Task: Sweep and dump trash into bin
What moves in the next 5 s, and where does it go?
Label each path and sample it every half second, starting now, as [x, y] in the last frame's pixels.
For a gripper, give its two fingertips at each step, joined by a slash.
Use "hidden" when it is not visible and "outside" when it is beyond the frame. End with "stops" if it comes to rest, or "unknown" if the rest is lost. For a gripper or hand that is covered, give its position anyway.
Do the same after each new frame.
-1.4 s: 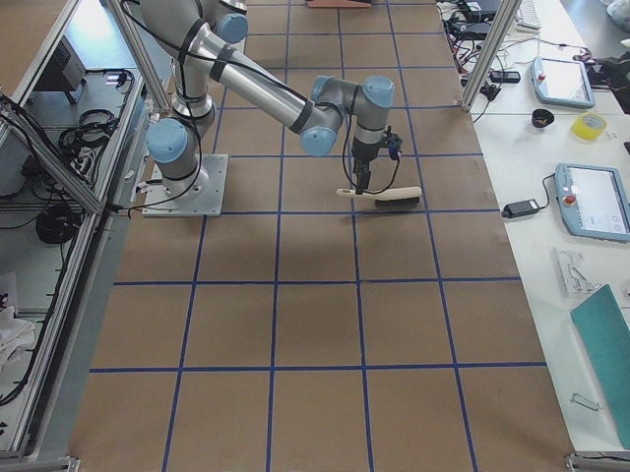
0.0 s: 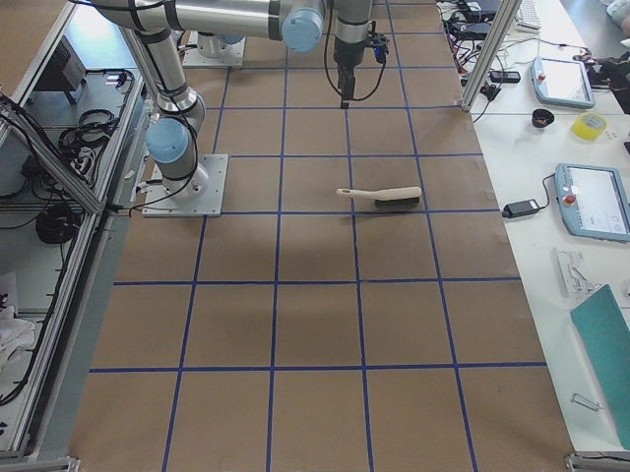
beige dustpan: hidden hidden [380, 6] [380, 17] [381, 30] [380, 40] [377, 45] [375, 50] stops
robot's left gripper: outside outside outside outside [374, 3]/[381, 3] [370, 12]/[377, 12] [370, 17]/[377, 17] [368, 19]/[375, 19] [367, 21]/[374, 21] [366, 20]/[375, 19] [364, 13]/[380, 12]
robot's right gripper: [342, 90]/[344, 109] [335, 79]/[339, 97] [335, 76]/[339, 96] [336, 76]/[338, 96] stops

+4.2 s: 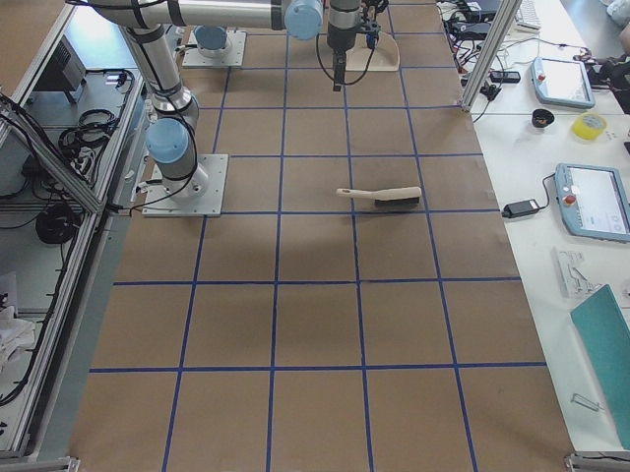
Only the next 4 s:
robot's left gripper: [367, 21]/[374, 21] [364, 19]/[377, 19] [366, 7]/[384, 6] outside outside outside outside outside outside

